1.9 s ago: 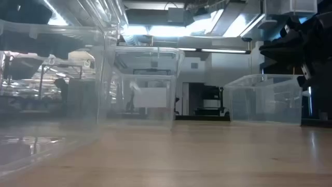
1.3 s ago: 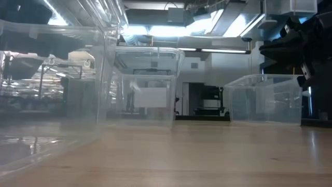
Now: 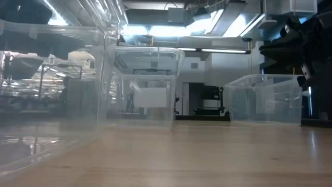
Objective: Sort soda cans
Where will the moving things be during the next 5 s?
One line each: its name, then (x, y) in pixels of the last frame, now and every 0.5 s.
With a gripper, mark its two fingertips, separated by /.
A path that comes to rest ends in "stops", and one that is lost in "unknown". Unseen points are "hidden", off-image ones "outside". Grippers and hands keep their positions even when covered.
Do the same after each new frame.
clear plastic bin with white label: (145, 87) (145, 87) (145, 87) (145, 87) (145, 87) (145, 87) (145, 87) (145, 87) (146, 88) (152, 86) (180, 77)
robot's left gripper: (85, 46)/(84, 46) (85, 33)/(85, 33) (88, 16)/(88, 16) (118, 17)/(118, 17) (139, 5)/(139, 4) outside outside (150, 49)/(149, 37) (154, 72)/(151, 64) (165, 63)/(165, 62) (201, 8)/(202, 7)
robot's right gripper: (260, 54)/(260, 52) (259, 53)/(259, 51) (257, 45)/(257, 42) (258, 41)/(258, 38) (259, 41)/(258, 39) (262, 37)/(262, 35) (264, 35)/(264, 33) (264, 41)/(263, 38) (263, 47)/(262, 45) (258, 50)/(258, 48) (261, 37)/(261, 35)

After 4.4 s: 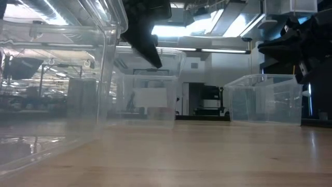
clear plastic bin with white label: (146, 88) (174, 78) (203, 69) (231, 60) (232, 63) (237, 74) (240, 80) (240, 80) (239, 80) (242, 78) (243, 74)
clear plastic bin: (54, 83) (53, 83) (53, 83) (52, 83) (46, 82) stops
robot's left gripper: (160, 66)/(159, 65) (195, 22)/(195, 21) outside outside outside outside outside (209, 34)/(211, 25) (219, 63)/(220, 56) (216, 64)/(216, 62) (199, 57)/(200, 56)
robot's right gripper: (258, 50)/(258, 48) (261, 39)/(260, 37) (262, 39)/(261, 37) (261, 43)/(260, 41) (261, 43)/(260, 41) (261, 45)/(261, 43) (262, 43)/(261, 41) (263, 47)/(262, 45) stops

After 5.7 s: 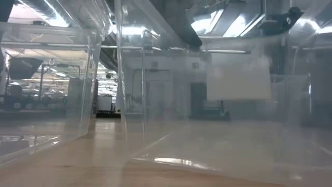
clear plastic bin with white label: (228, 78) (228, 86) (228, 86) (228, 86) (228, 86) (228, 86) (228, 86) (230, 85) (240, 80) (244, 78) (244, 78)
robot's left gripper: (198, 49)/(199, 45) (192, 35)/(195, 25) (166, 18)/outside (150, 17)/(141, 4) outside outside outside outside (219, 29)/(221, 14) (168, 2)/outside (123, 5)/outside
robot's right gripper: (264, 41)/(263, 39) (268, 24)/(267, 22) (260, 23)/(256, 16) (236, 25)/(232, 17) (235, 26)/(232, 18) (235, 26)/(232, 18) (236, 31)/(232, 23) (236, 31)/(232, 23) (236, 31)/(232, 22) (238, 22)/(235, 14) (221, 16)/(220, 8)

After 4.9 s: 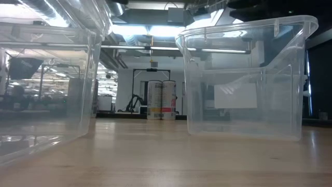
robot's left gripper: (128, 3)/outside (126, 13)/(128, 10) (123, 31)/(126, 29) (121, 39)/(124, 38) (119, 44)/(121, 44) (117, 48)/(119, 48) stops
robot's right gripper: (228, 14)/(226, 6) (193, 29)/(190, 20) (186, 44)/(183, 37) (179, 57)/(172, 47) (176, 68)/(169, 60) (170, 74)/(166, 69) (170, 87)/(165, 82) (170, 89)/(166, 85) (171, 90)/(167, 85) (170, 94)/(166, 90) (170, 93)/(165, 89)

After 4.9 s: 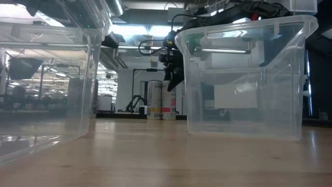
white can with pink stripe: (169, 100) (174, 94) (182, 71) (195, 40) (206, 28) (215, 27) (214, 53) (212, 79) (209, 92) stops
robot's right gripper: (170, 94)/(165, 90) (173, 84)/(169, 81) (182, 59)/(176, 56) (199, 25)/(190, 22) (210, 7)/(196, 6) outside (227, 22)/(208, 22) (219, 62)/(202, 60) (210, 74)/(197, 72) (214, 73)/(196, 70) (233, 43)/(211, 43)

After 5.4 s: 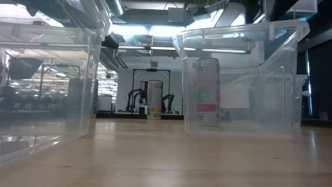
white can with pink and green print: hidden hidden hidden hidden hidden hidden hidden (323, 74) (298, 61) (274, 48) (259, 41)
robot's right gripper: (271, 27)/(248, 28) (299, 36)/(271, 40) outside/(292, 51) outside/(319, 64) outside outside outside outside/(319, 63) (319, 15)/(297, 26) (285, 16)/(268, 20) (269, 38)/(250, 40)

